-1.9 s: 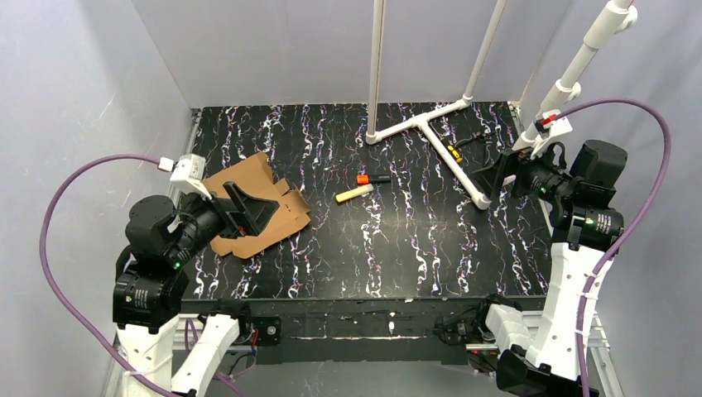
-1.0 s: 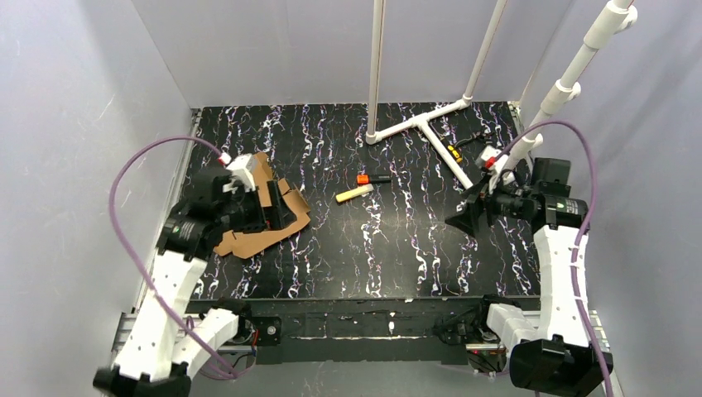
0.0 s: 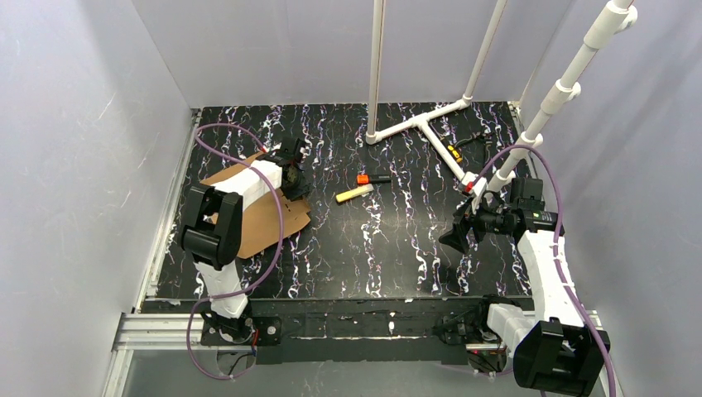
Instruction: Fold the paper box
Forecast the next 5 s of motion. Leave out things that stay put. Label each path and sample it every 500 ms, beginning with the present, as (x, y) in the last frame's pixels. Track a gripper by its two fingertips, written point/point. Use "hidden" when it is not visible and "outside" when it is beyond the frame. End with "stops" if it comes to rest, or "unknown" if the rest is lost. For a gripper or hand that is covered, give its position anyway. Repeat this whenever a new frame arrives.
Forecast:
brown cardboard box: (253, 207) (276, 223) (316, 233) (326, 230) (326, 230) (326, 230) (327, 230) (329, 230) (334, 235) (331, 236) (332, 225)
robot's left gripper: (302, 196)/(304, 195) (317, 200)/(317, 200) (367, 213)/(369, 211) (327, 208)/(355, 204) (258, 209)/(274, 192) (260, 215)/(272, 204) (270, 207)/(270, 207) (268, 209)/(268, 209) (273, 214)/(273, 214) (272, 216)/(272, 216) (272, 205)/(272, 205)
robot's right gripper: (439, 238)/(453, 215) (439, 238)/(453, 215) (439, 238)/(453, 215) (433, 244)/(444, 219) (410, 244)/(415, 217) (388, 234)/(395, 211) (384, 236)/(394, 215) (388, 223)/(400, 205) (382, 230)/(393, 213) (381, 231)/(389, 214) (387, 215)/(390, 189)

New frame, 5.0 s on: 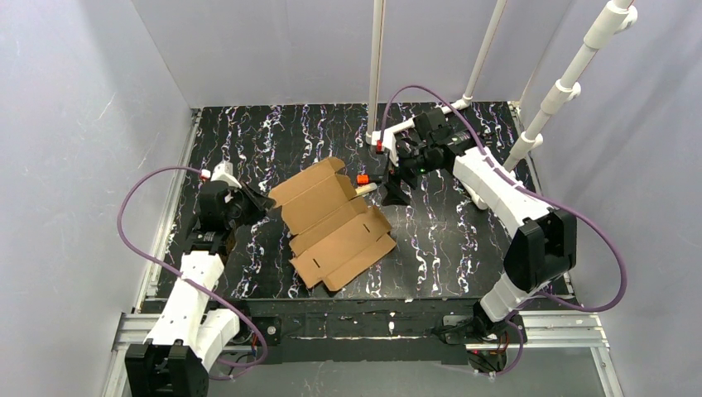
brown cardboard box: (332, 225) (338, 212) (340, 212) (345, 217) (346, 228) (347, 233) stops
robot's left gripper: (272, 200)/(272, 200) (282, 187)/(282, 187) (287, 187)/(287, 187) (280, 192)/(299, 193) (296, 175)/(316, 190) (313, 187)/(328, 205) (326, 204)/(328, 206) (319, 205)/(319, 205) (317, 212)/(317, 212) (317, 207)/(317, 207) (319, 204)/(319, 204)
robot's right gripper: (381, 204)/(384, 177) (361, 186)/(370, 167) (352, 168)/(357, 160) (354, 172)/(354, 172) (360, 183)/(360, 183) (361, 188)/(361, 188) (361, 189)/(361, 189) (371, 204)/(373, 178) (383, 202)/(393, 181) (378, 208)/(387, 189) (380, 206)/(381, 206)

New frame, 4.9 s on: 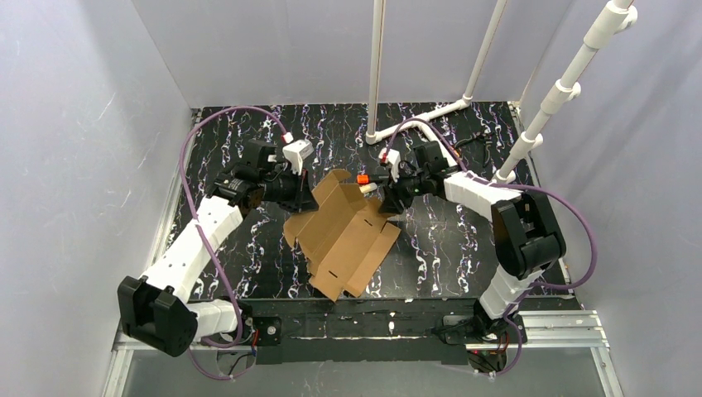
brown cardboard box: (342, 232) (342, 231) (341, 230) (341, 227) (341, 231) (339, 231) (338, 223) (337, 214) (335, 205) (334, 206) (333, 212)
robot's left gripper: (318, 205)/(318, 205) (321, 200)/(321, 200) (327, 202)/(327, 202) (331, 200)/(331, 200) (327, 201)/(327, 201) (327, 203)/(327, 203) (329, 191)/(329, 191) (327, 185)/(327, 185) (328, 167)/(328, 167) (328, 185)/(328, 185) (328, 192)/(328, 192)
robot's right gripper: (379, 210)/(383, 200) (382, 201)/(382, 201) (380, 202)/(380, 202) (382, 201)/(382, 201) (381, 209)/(381, 209) (381, 209)/(381, 209) (379, 197)/(379, 197) (378, 193)/(378, 193) (374, 178)/(374, 178) (377, 195)/(377, 195) (376, 207)/(376, 205)

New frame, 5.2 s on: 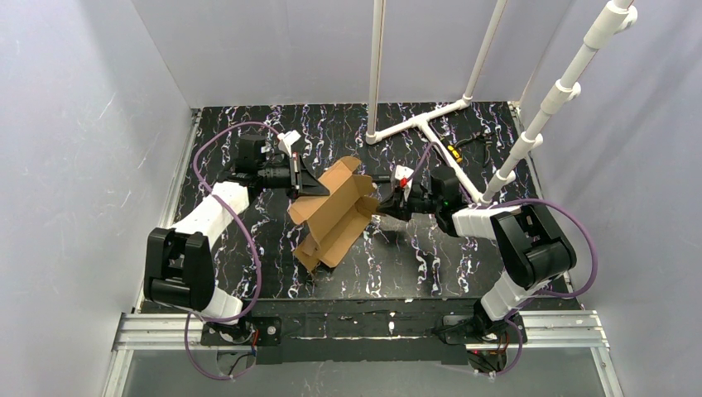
brown cardboard box: (333, 214) (333, 216) (334, 216) (338, 221) (346, 230) (345, 230) (341, 209) (335, 209) (336, 213) (338, 222) (337, 225)
robot's left gripper: (329, 192)/(329, 192) (330, 195)/(330, 195) (329, 196)/(329, 196) (328, 197)/(328, 197) (327, 200)/(327, 200) (327, 199)/(327, 199) (325, 171)/(325, 171) (325, 179)/(325, 179) (332, 193)/(332, 193) (333, 203)/(333, 203) (333, 207)/(333, 207)
robot's right gripper: (376, 209)/(377, 206) (376, 222)/(378, 210) (387, 216)/(389, 195) (379, 200)/(384, 183) (378, 205)/(386, 188) (386, 203)/(387, 201) (378, 174)/(378, 174) (381, 185)/(381, 185) (380, 202)/(380, 202) (378, 211)/(378, 211) (377, 214)/(377, 214)

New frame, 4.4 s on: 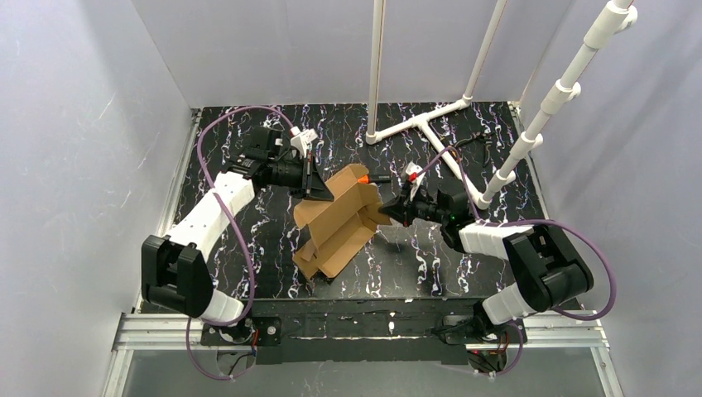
robot's left gripper: (333, 197)/(333, 197) (333, 205)/(333, 205) (333, 210)/(333, 210) stops
robot's right gripper: (379, 208)/(379, 208) (377, 212)/(377, 212) (376, 215)/(377, 215) (376, 218)/(377, 218) (377, 222)/(377, 222) (373, 231)/(373, 228) (371, 235)/(373, 228) (379, 233)/(380, 215) (379, 209)/(381, 196) (367, 216)/(369, 201) (366, 224)/(367, 207)

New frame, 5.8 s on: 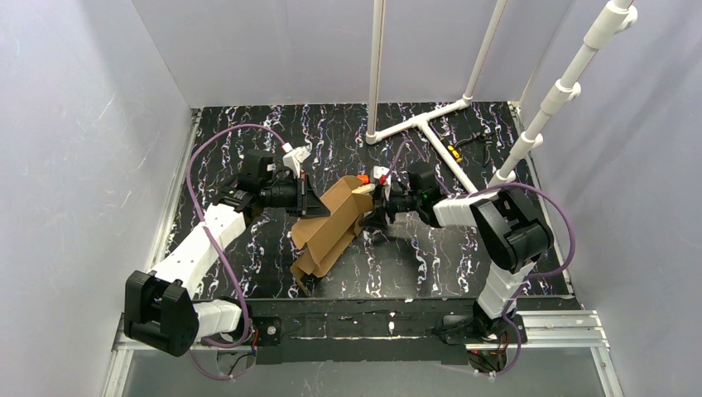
brown cardboard box: (331, 228) (329, 227) (329, 227) (328, 226) (326, 226) (322, 226) (319, 226) stops
robot's right gripper: (359, 223)/(361, 209) (353, 220)/(356, 207) (351, 220)/(355, 207) (350, 222)/(354, 210) (345, 221)/(349, 210) (342, 219)/(347, 204) (338, 218)/(342, 201) (336, 219)/(339, 204) (334, 215)/(337, 201) (332, 207)/(332, 204) (342, 212)/(342, 210)

